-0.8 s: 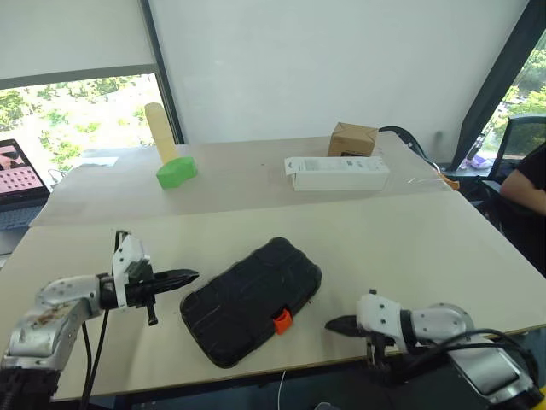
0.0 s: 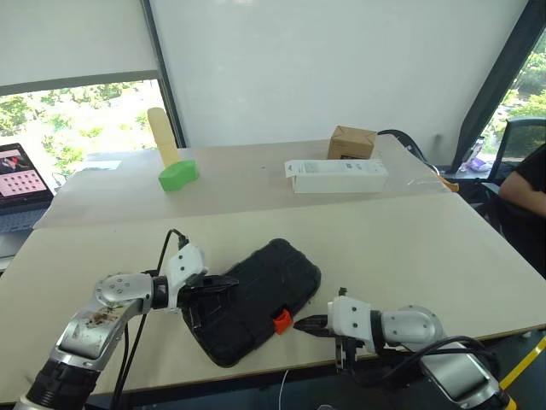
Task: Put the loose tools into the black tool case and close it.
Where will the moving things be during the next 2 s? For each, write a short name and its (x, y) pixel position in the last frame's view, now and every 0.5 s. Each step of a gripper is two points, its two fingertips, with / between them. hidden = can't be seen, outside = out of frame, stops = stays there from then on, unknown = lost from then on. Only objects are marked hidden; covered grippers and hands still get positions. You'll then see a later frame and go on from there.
black tool case with orange latch: (250, 302) (246, 303) (243, 303) (237, 305) (232, 307)
left gripper: (239, 281)/(237, 284) (238, 284)/(236, 287) (240, 284)/(238, 287) (234, 287)/(232, 289) (228, 290)/(226, 292)
right gripper: (293, 325)/(294, 327) (285, 321)/(286, 324) (276, 331)/(276, 333) (272, 328)/(273, 330) (269, 324)/(270, 326)

